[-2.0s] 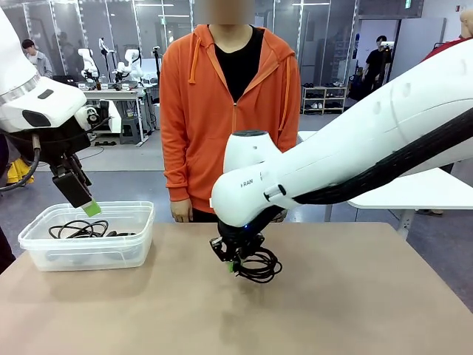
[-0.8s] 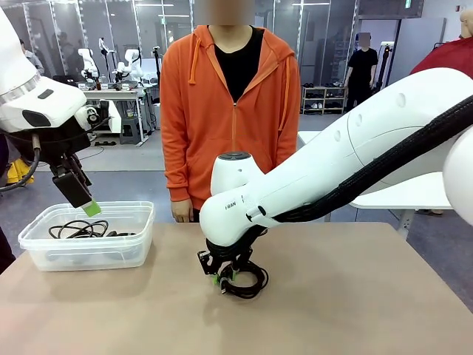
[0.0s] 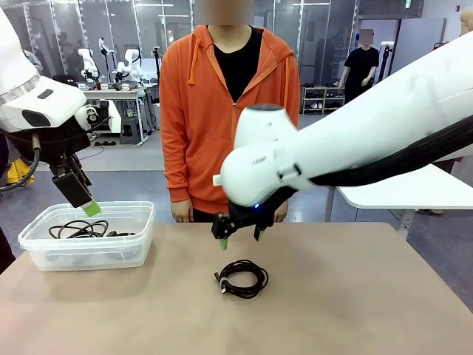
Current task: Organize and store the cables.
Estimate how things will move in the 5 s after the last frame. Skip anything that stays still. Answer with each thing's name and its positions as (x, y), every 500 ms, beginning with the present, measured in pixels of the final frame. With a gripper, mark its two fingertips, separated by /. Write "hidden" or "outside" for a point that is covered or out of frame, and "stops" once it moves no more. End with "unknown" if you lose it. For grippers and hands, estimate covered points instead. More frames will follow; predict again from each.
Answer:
robot's left gripper: (95, 212)/(88, 186) (95, 212)/(88, 186) (95, 212)/(88, 186) (95, 212)/(89, 186) (135, 218)/(119, 203) (184, 244)/(162, 231) (196, 253)/(176, 238) (215, 241)/(204, 219) (231, 234)/(223, 213) stops
robot's right gripper: (256, 240)/(225, 247) (313, 205)/(286, 210) (384, 189)/(369, 197) (397, 201)/(389, 213) stops

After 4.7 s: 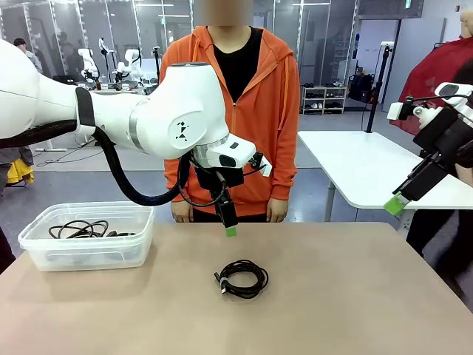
robot's left gripper: (231, 234)/(223, 214) (234, 234)/(221, 216) (243, 230)/(214, 224) (232, 245)/(200, 243) (233, 248)/(201, 245) (230, 260)/(198, 258) (232, 272)/(201, 274) (234, 279)/(204, 283) (225, 284)/(213, 286) (224, 286)/(216, 287) (225, 281)/(218, 281)

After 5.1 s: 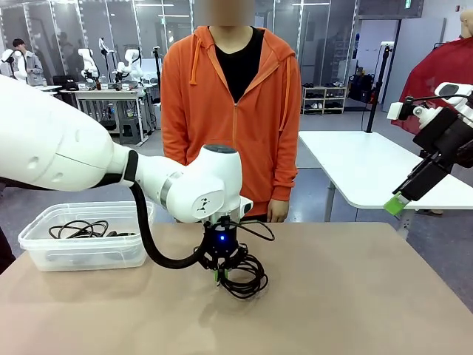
coiled black cable: (243, 276) (241, 271) (240, 266) (231, 253) (192, 222) (136, 206) (126, 205) (125, 206) (123, 207) (122, 208) (124, 218)
robot's left gripper: (225, 278)/(218, 278) (219, 261)/(212, 261) (219, 262)/(211, 262) (219, 257)/(211, 257) (173, 215)/(166, 214) (115, 200)/(109, 197) (111, 200)/(104, 198) (110, 199)/(103, 198) (105, 198)/(98, 197) (106, 204)/(99, 204) (112, 219)/(106, 219)

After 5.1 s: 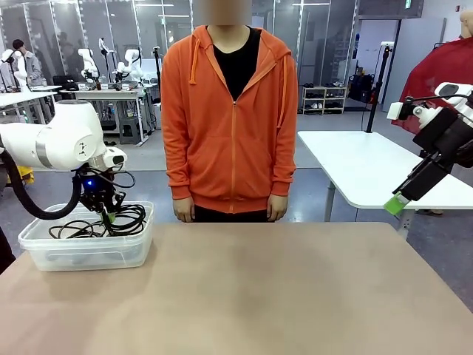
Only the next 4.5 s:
coiled black cable: (124, 220) (125, 228) (124, 233) stops
robot's left gripper: (112, 221)/(106, 221) (113, 233)/(106, 232) (120, 228)/(101, 227) (123, 223)/(98, 221) stops

